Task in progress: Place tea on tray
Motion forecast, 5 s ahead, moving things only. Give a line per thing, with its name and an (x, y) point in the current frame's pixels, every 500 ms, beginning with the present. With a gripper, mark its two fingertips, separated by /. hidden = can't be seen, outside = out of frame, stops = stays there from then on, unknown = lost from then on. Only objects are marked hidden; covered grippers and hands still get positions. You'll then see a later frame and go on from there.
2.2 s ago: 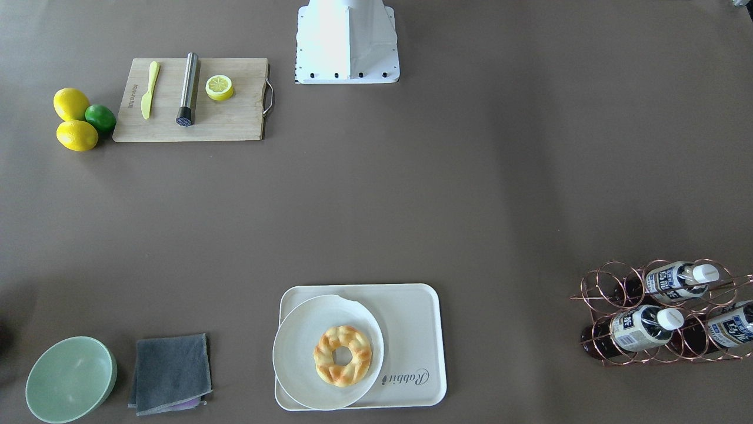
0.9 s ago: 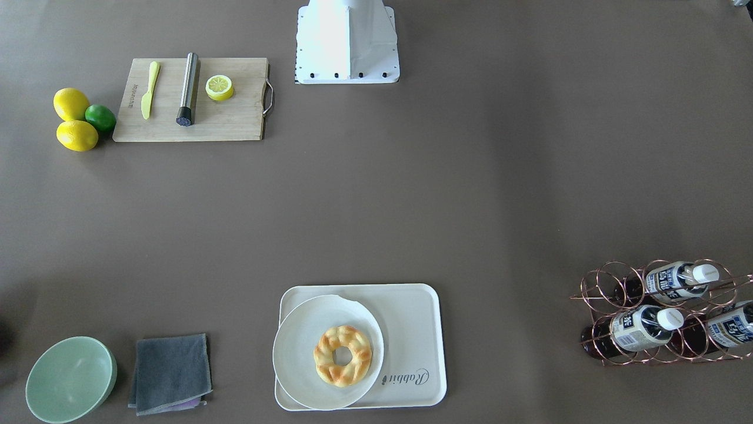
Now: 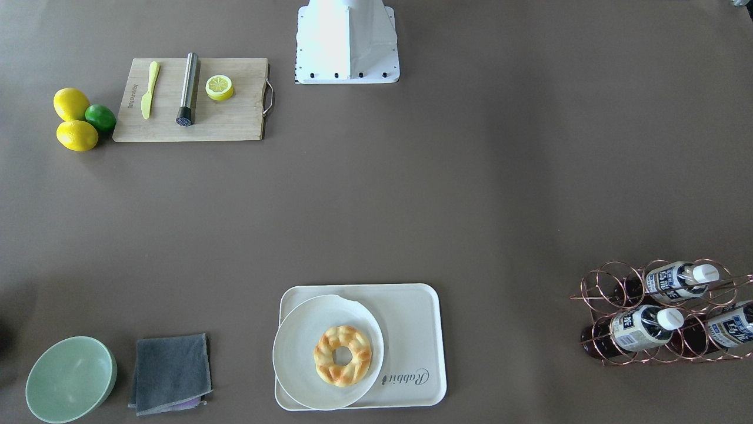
right gripper: outside outside outside outside outside outside outside (698, 185)/(751, 199) (681, 226)/(736, 234) (673, 252)/(727, 257) (671, 265)/(724, 269)

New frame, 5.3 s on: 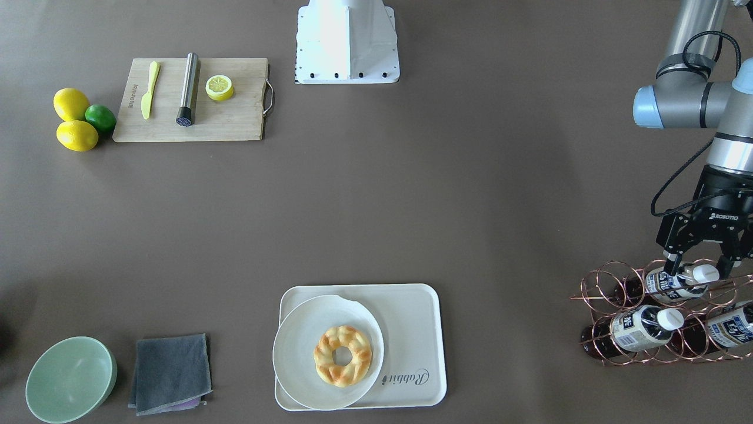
tea bottle with white cap: (666, 283) (666, 283) (666, 283) (666, 283) (666, 283) (671, 280) (680, 276) (690, 271) (703, 248) (719, 216) (623, 199)
right gripper: (671, 272)/(722, 276) (677, 272)/(724, 276) (683, 272)/(725, 276) (686, 273)/(725, 276) (689, 274)/(726, 277) (699, 272)/(731, 274) (714, 266)/(740, 269) (729, 261)/(750, 263) outside outside outside

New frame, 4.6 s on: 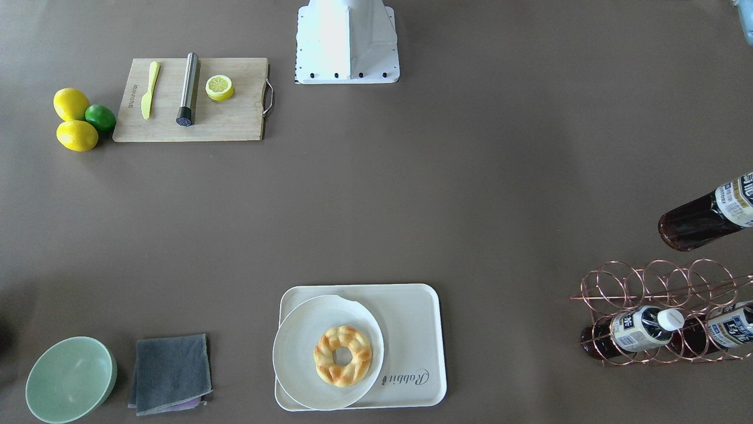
tea bottle with white cap: (722, 210) (600, 197) (478, 184) (369, 173) (363, 170) (357, 168) stops
right gripper: outside outside outside (359, 142)/(379, 151) (353, 141)/(372, 149) (346, 140)/(365, 148) (343, 130)/(371, 145) (341, 116)/(381, 141) (435, 124)/(480, 152) (581, 143)/(627, 171) outside

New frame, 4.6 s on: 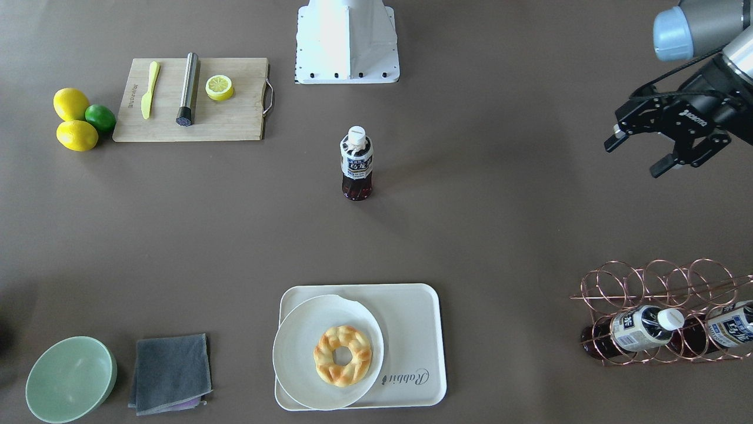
left gripper: outside outside outside outside outside outside outside (67, 204)/(124, 164) (138, 185)/(190, 147) (248, 156)/(293, 122) (328, 137)/(368, 106)

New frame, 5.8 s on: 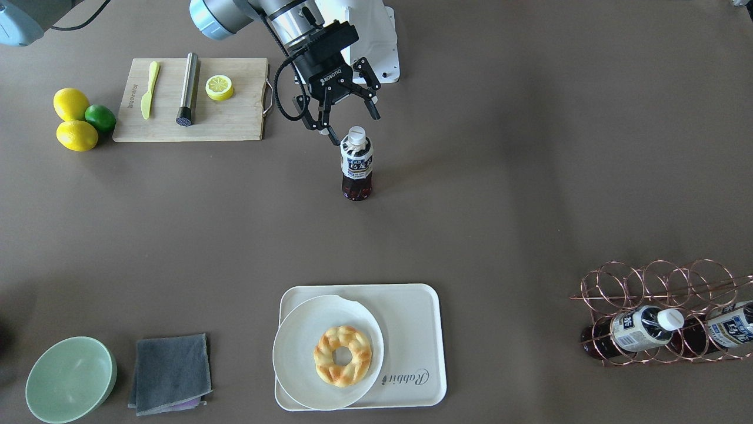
tea bottle with white cap: (356, 165) (356, 165) (360, 167) (364, 171) (377, 203) (396, 256) (415, 308) (420, 325) stops
left gripper: (337, 144)/(376, 117) (339, 148)/(374, 126) (345, 149)/(374, 133) (353, 149)/(376, 137) (371, 184)/(392, 175) (397, 244)/(419, 235) (422, 305)/(445, 296) (427, 324)/(451, 316) (424, 327)/(448, 319) (406, 321)/(434, 311) (357, 300)/(399, 285)

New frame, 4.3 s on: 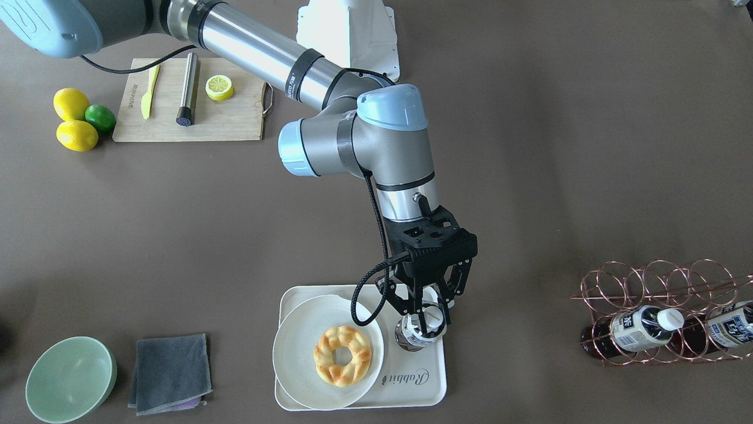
left gripper: (422, 329)/(446, 320) (373, 307)/(410, 294) (325, 286)/(375, 267) (261, 265)/(323, 243) (77, 246)/(141, 235) outside outside outside outside outside outside

